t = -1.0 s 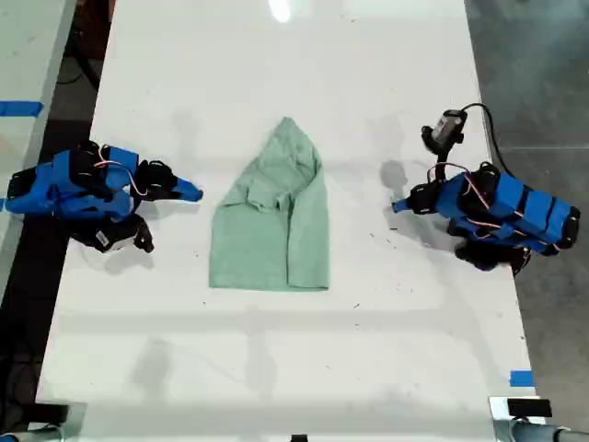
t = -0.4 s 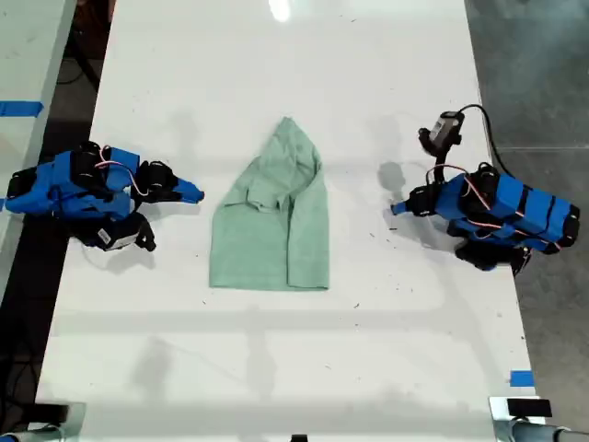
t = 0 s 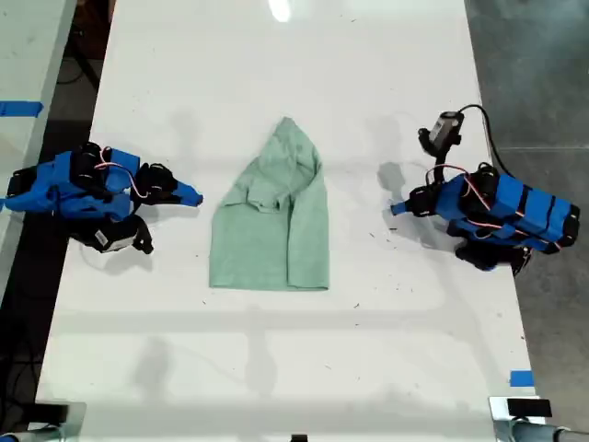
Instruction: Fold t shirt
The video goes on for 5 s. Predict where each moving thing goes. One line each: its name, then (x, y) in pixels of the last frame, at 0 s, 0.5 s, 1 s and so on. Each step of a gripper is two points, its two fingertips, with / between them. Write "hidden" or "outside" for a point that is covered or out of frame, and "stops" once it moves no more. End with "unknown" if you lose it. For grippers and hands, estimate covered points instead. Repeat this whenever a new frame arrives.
green t-shirt: (276, 219) (276, 219) (276, 219) (275, 219) (278, 218) (287, 214) (291, 211) stops
robot's left gripper: (200, 204)/(200, 204) (195, 211)/(195, 211) (210, 236)/(218, 236) (227, 243)/(227, 243) (244, 236)/(244, 236) (282, 232)/(283, 233) (289, 235)/(303, 239) (270, 213)/(274, 214) (216, 213)/(216, 213) (210, 203)/(210, 203) (205, 194)/(205, 194)

